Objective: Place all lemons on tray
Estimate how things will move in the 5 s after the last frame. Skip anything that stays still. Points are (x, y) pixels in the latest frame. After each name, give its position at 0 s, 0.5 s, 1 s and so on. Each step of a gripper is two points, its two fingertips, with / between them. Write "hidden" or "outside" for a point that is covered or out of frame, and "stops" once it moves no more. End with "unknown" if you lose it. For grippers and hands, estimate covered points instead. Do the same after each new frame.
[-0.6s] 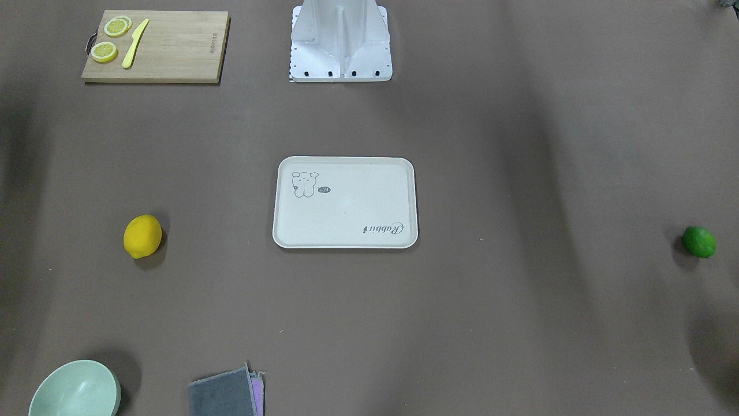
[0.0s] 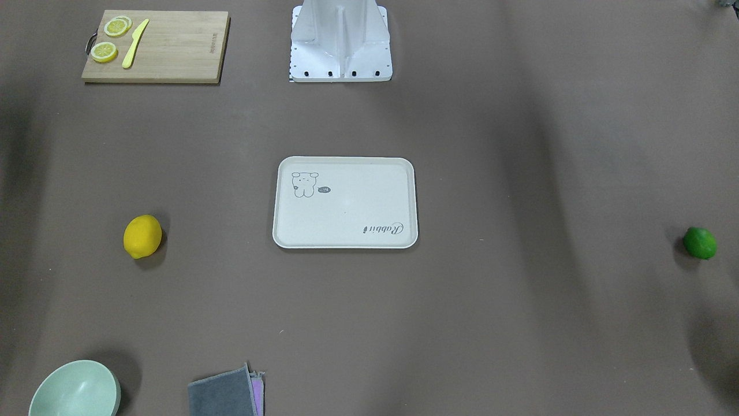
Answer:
yellow lemon: (142, 236) (142, 236) (142, 236) (142, 236) (142, 236) (142, 236) (141, 236) (156, 232) (196, 223) (236, 214) (259, 208)
robot's left gripper: outside outside outside outside outside outside/(734, 231) outside/(716, 237) outside/(709, 239) (737, 241)/(698, 239) (726, 242)/(688, 240) (716, 242)/(687, 240)
robot's right gripper: outside outside (36, 234)/outside (115, 237)/(68, 242) (147, 236)/(103, 242) (159, 241)/(117, 247) (164, 237)/(124, 244) (159, 238)/(131, 243) (183, 235)/(155, 240) (249, 216)/(222, 221) (288, 201)/(261, 208)

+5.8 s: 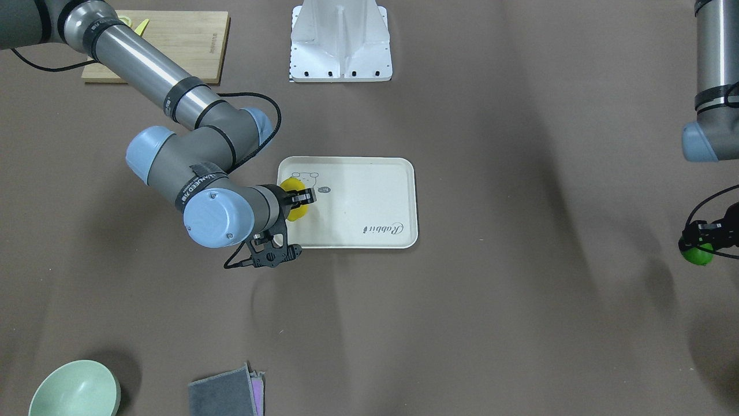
yellow lemon: (293, 199) (296, 206) (298, 214) stops
green lime: (697, 250) (661, 254) (625, 258) (544, 247) (452, 224) (405, 205) (376, 197) (369, 200) (371, 200) (379, 199) (379, 202)
robot's left gripper: (706, 248)/(683, 247) (688, 257)/(664, 255) (645, 260)/(621, 258) (555, 251)/(534, 246) (437, 216)/(417, 212) (392, 200)/(372, 195) (394, 198)/(369, 191) (454, 232)/(417, 226) (580, 263)/(534, 253) (709, 232)/(653, 229) outside
robot's right gripper: (306, 198)/(280, 205) (307, 202)/(270, 211) (256, 234)/(215, 243) (177, 214)/(143, 225) (109, 174)/(74, 189) (0, 183)/outside outside outside outside outside outside

